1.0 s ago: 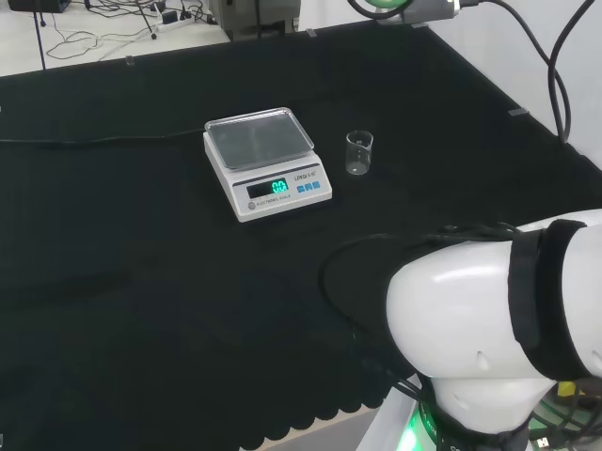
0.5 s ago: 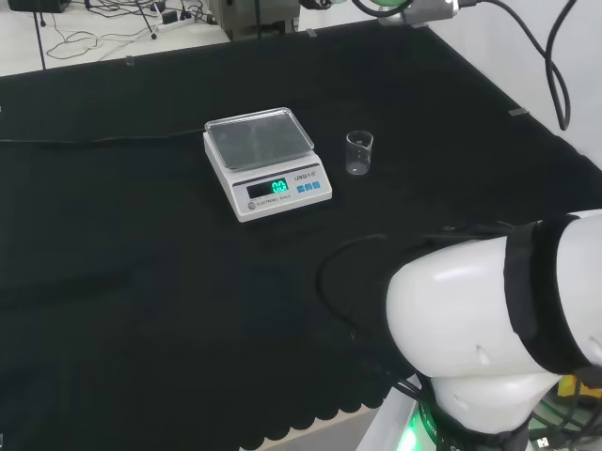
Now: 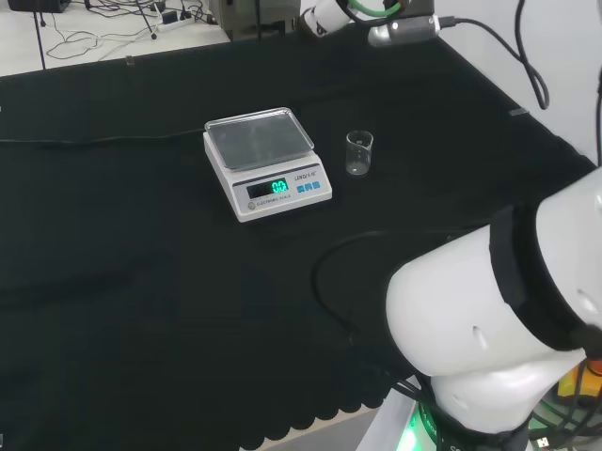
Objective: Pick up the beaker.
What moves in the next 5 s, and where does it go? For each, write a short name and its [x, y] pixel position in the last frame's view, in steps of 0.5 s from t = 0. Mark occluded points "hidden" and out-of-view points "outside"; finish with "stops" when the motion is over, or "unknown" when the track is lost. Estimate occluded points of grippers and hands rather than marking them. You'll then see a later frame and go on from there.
robot's hand: [311, 4] [313, 34] [329, 58] [337, 66] [344, 96] [349, 112] [343, 117] [344, 130] [345, 142] [347, 146] [353, 162]

